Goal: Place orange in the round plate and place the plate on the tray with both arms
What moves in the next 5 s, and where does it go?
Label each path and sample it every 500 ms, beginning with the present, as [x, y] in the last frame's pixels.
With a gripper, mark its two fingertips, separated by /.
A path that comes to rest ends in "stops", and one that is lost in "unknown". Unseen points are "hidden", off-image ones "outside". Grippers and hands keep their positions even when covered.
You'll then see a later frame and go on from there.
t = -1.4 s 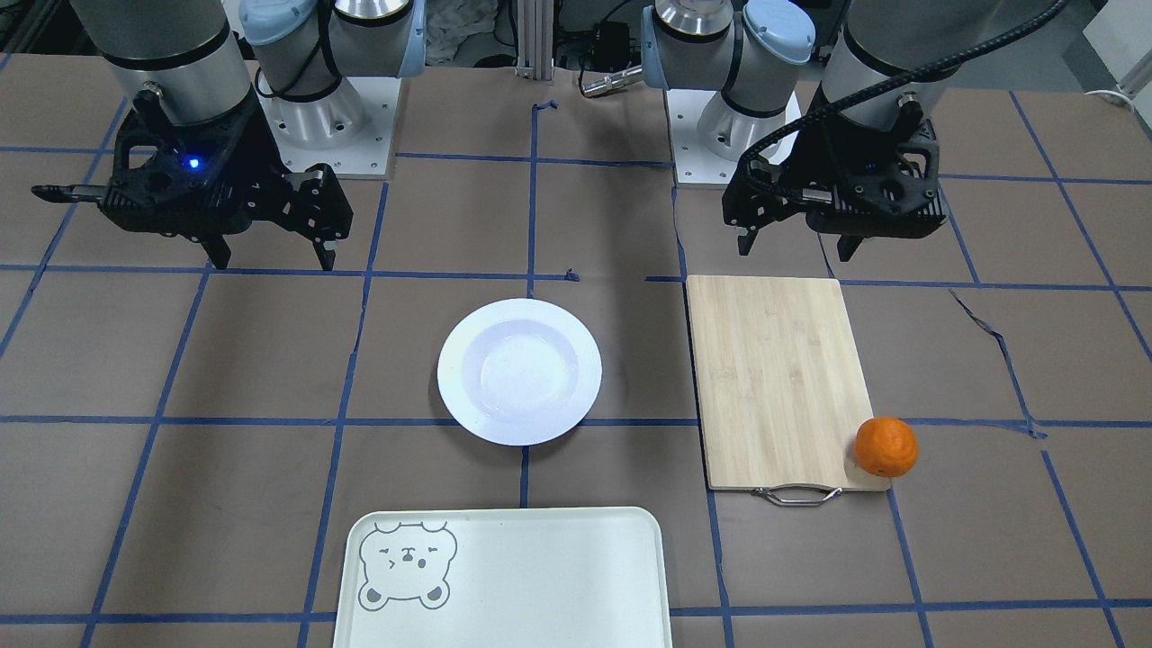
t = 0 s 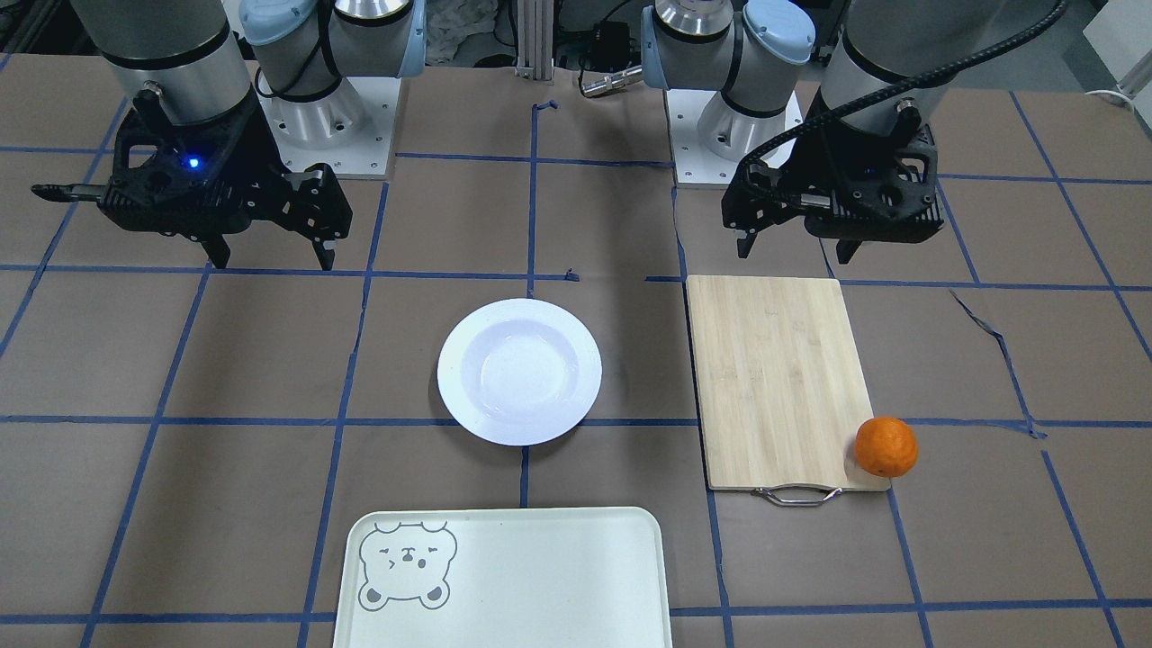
orange: [886, 446] [886, 446] [886, 446] [886, 446] [886, 446] [886, 446] [885, 448] [884, 450] [882, 452] [883, 445] [839, 417]
robot's left gripper: [835, 257]/[745, 251] [837, 261]/[746, 256] [839, 263]/[748, 257] [840, 263]/[750, 258] [886, 297]/[800, 293] [944, 414]/[865, 396] [934, 445]/[865, 420] [924, 454]/[859, 427] [916, 456]/[858, 431] [922, 456]/[872, 436] [876, 414]/[829, 399]

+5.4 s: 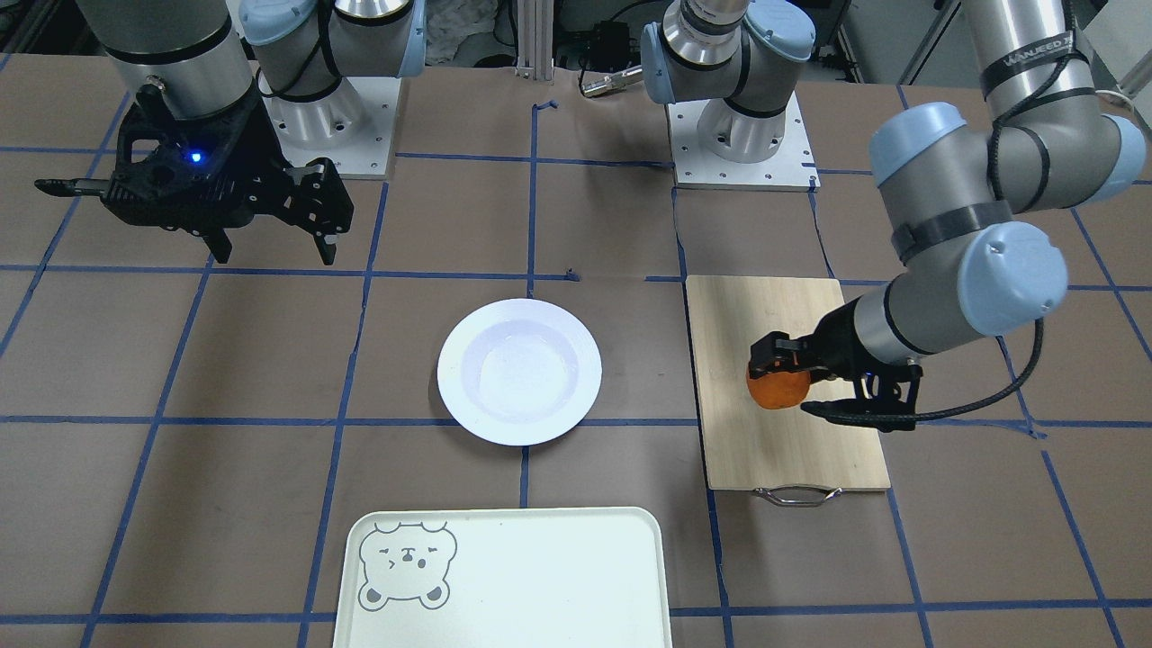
orange: [778, 382] [697, 374] [617, 367] [562, 365] [515, 365] [505, 365] [502, 364] [499, 364] [500, 363] [502, 362] [512, 359]
robot's left gripper: [801, 377]/[754, 371] [720, 352]/[671, 355] [637, 349]/[589, 360] [557, 353]/[513, 369] [533, 349]/[489, 366] [557, 358]/[495, 376] [635, 328]/[558, 336] [714, 229]/[627, 216] [758, 198]/[671, 184] [834, 219]/[748, 207] [875, 235]/[786, 226]
robot's right gripper: [328, 258]/[232, 257] [328, 258]/[232, 257] [329, 258]/[233, 257] [329, 258]/[234, 257] [329, 258]/[234, 257] [331, 265]/[237, 264] [342, 320]/[257, 322] [405, 368]/[338, 375] [452, 376]/[397, 385] [473, 378]/[420, 385] [484, 374]/[433, 379]

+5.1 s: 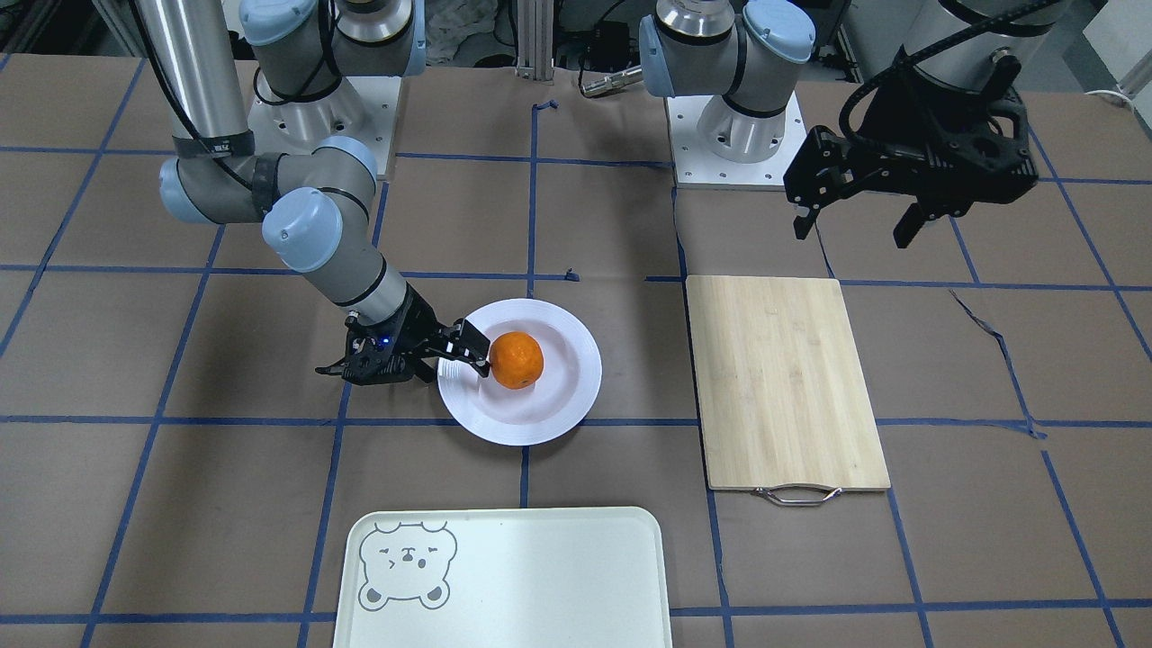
orange: [515, 358] [509, 360] [503, 363] [501, 364] [506, 367] [516, 372] [527, 384] [538, 406] [536, 473] [531, 551] [527, 606]
white round plate: [520, 371] [518, 372] [516, 374] [516, 377] [518, 380] [520, 381] [517, 388] [508, 401] [501, 461] [495, 533] [492, 585]
robot's left gripper: [894, 243]/[802, 235] [926, 260]/[829, 260] [864, 264]/[769, 260] [842, 266]/[749, 257] stops
robot's right gripper: [486, 373]/[435, 378] [479, 377]/[433, 380] [473, 379]/[442, 381] [475, 377]/[456, 378] [477, 377]/[464, 377] [480, 377]/[473, 377] [472, 385]/[466, 384] [463, 391]/[459, 391] [433, 445]/[429, 445] [427, 566]/[423, 566] [440, 588]/[436, 588]

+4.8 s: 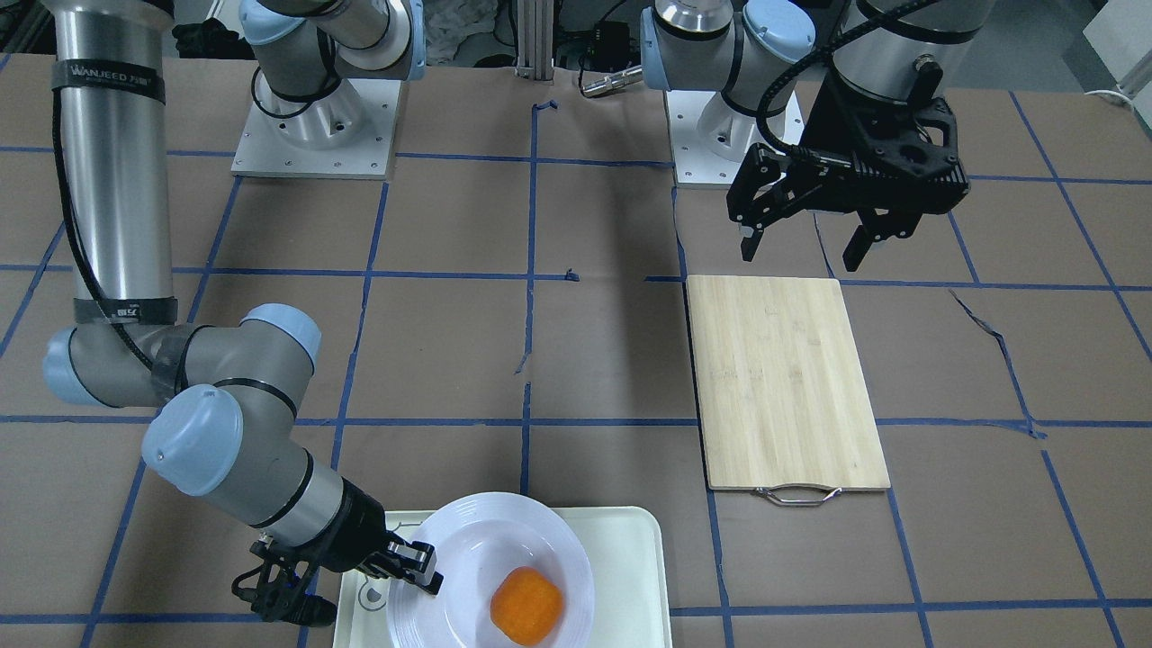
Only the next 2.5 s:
robot's right gripper: [438, 586]/[434, 585] [440, 591]/[433, 590] [423, 603]/[372, 594] [328, 544]/[250, 531] [294, 341]/[196, 335] [302, 255]/[199, 261]

